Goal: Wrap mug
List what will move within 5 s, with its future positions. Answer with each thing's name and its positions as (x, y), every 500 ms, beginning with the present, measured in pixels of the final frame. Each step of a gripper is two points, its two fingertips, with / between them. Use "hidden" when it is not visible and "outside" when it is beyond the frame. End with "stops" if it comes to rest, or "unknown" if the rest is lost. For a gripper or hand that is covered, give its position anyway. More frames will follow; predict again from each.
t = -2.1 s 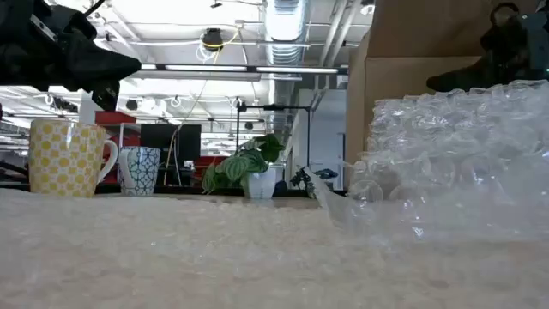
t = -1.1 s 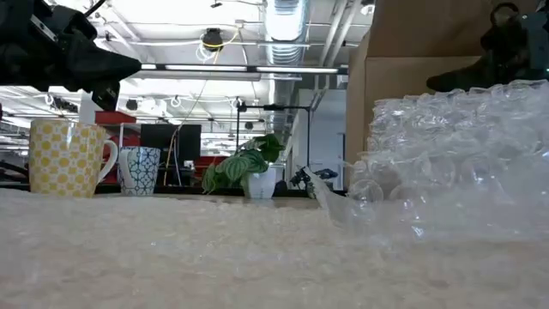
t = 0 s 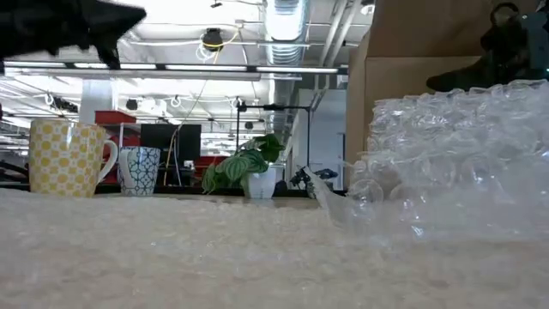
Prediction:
blue patterned mug: (139, 171) (139, 171) (139, 171) (139, 171) (139, 170) (144, 156) (155, 141) (157, 154) (151, 158) (137, 168) (142, 168)
left gripper: (146, 13)/(118, 69) (191, 41)/(137, 37) (172, 90)/(141, 74) (156, 140)/(146, 139) (151, 162)/(146, 158) (152, 146)/(150, 143) (159, 129)/(158, 125) (159, 140)/(158, 136) (155, 147)/(154, 144) (141, 159)/(142, 155) (150, 147)/(150, 143)

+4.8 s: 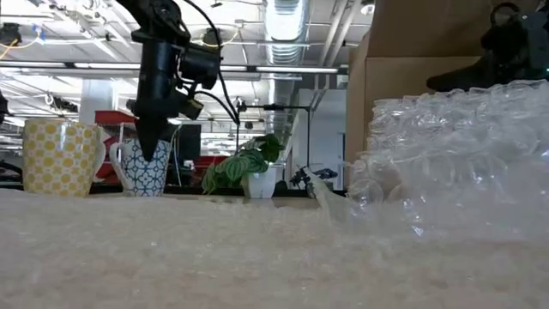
bubble wrap sheet: (343, 210) (343, 210) (343, 210) (343, 210) (343, 210) (343, 210) (343, 210) (343, 210) (343, 210) (345, 206) (354, 180)
left gripper: (148, 161)/(150, 157) (153, 121)/(149, 117) (172, 61)/(166, 60) (199, 61)/(173, 67) (202, 119)/(197, 93) (191, 126)/(195, 94) (186, 124)/(193, 90) (187, 124)/(194, 89) (164, 132)/(183, 95) (139, 130)/(167, 88) (141, 130)/(168, 88)
right gripper: (427, 83)/(434, 87) (427, 83)/(434, 87) (427, 83)/(434, 87) (429, 81)/(435, 85) (433, 55)/(446, 57) (454, 26)/(472, 44) (440, 8)/(462, 30) (375, 16)/(389, 29) (315, 179)/(310, 125) (329, 193)/(301, 180) (308, 141)/(291, 131)

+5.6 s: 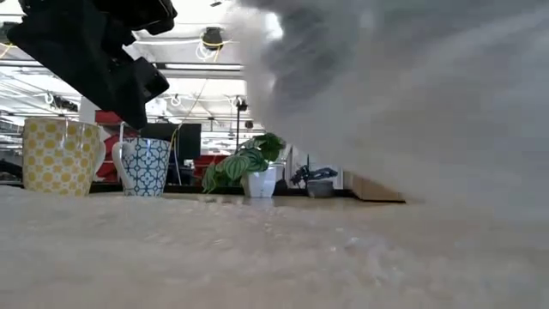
bubble wrap sheet: (365, 150) (348, 173) (336, 190) (330, 196) (329, 197) (329, 197) (331, 195) (346, 174) (377, 130) (385, 118) (359, 108)
left gripper: (143, 130)/(168, 87) (147, 129)/(170, 85) (150, 129)/(171, 84) (151, 129)/(171, 84) (156, 126)/(174, 82) (168, 111)/(182, 72) (173, 104)/(185, 68) (187, 82)/(195, 54) outside outside outside
right gripper: (283, 82)/(278, 76) (276, 75)/(277, 69) (284, 75)/(287, 69) (317, 88)/(314, 82) (478, 158)/(471, 148) (520, 203)/(504, 190) (509, 191)/(500, 185) (445, 134)/(442, 128) (377, 30)/(373, 26) outside outside

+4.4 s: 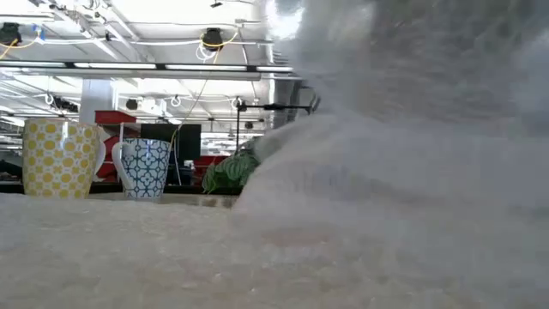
bubble wrap sheet: (390, 120) (365, 110) (339, 100) (313, 90) (277, 87) (241, 84) (239, 83) (291, 87) (343, 90) (351, 122) (351, 139)
left gripper: outside outside outside (226, 14)/(176, 14) (226, 27)/(162, 22) (226, 40)/(148, 30) (230, 63)/(157, 48) (237, 101)/(200, 83) (245, 139)/(244, 118) (214, 112)/(209, 96) (191, 80)/(185, 65)

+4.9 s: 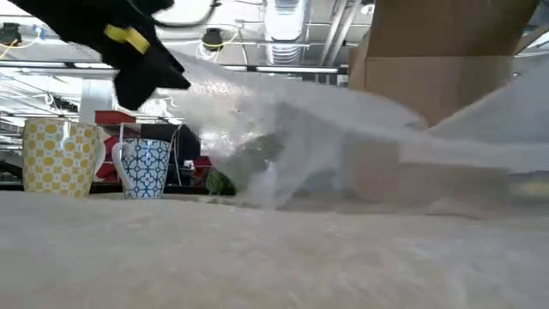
bubble wrap sheet: (353, 139) (340, 145) (343, 163) (347, 182) (341, 192) (335, 199) (341, 193) (341, 195) (341, 196) (341, 195) (337, 189)
left gripper: (190, 86)/(184, 71) (196, 47)/(190, 36) (200, 51)/(194, 44) (204, 55)/(199, 52) (204, 103)/(199, 102) (205, 152)/(200, 153) (210, 154)/(206, 155) stops
right gripper: outside outside outside outside outside outside (481, 20)/(490, 23) (488, 9)/(496, 12) outside outside (513, 41)/(519, 38)

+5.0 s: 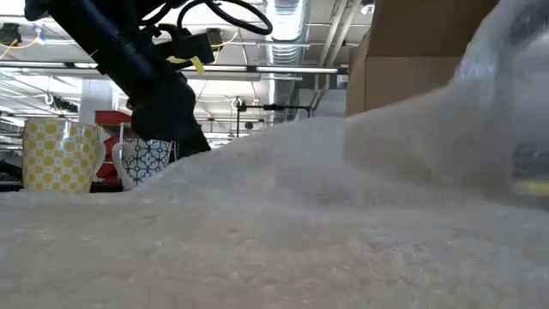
bubble wrap sheet: (339, 187) (313, 210) (307, 217) (305, 221) (300, 225) (293, 229) (286, 234) (279, 239) stops
left gripper: (211, 155)/(207, 156) (205, 166)/(202, 165) (196, 179)/(200, 167) (184, 198)/(196, 185) (196, 197)/(202, 186) (180, 196)/(186, 186) (164, 195)/(170, 186) (148, 194)/(154, 185) (175, 114)/(172, 109) (160, 136)/(155, 131) (140, 159)/(142, 154)
right gripper: (510, 39)/(516, 36) (547, 67)/(542, 53) outside outside outside outside outside (547, 197)/(544, 185) (504, 144)/(491, 69) (496, 144)/(484, 66) (492, 142)/(481, 65)

